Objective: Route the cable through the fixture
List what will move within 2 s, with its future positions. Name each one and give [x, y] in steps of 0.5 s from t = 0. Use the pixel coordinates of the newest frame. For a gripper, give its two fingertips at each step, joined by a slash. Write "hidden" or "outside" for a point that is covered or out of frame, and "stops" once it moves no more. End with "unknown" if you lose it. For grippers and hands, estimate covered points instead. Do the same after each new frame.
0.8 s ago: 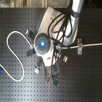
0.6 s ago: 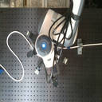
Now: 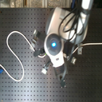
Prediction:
robot gripper: [53, 47]/[55, 45] [56, 45]/[58, 43] [57, 45]/[59, 43] [59, 44]/[61, 42] [60, 44]/[62, 42]

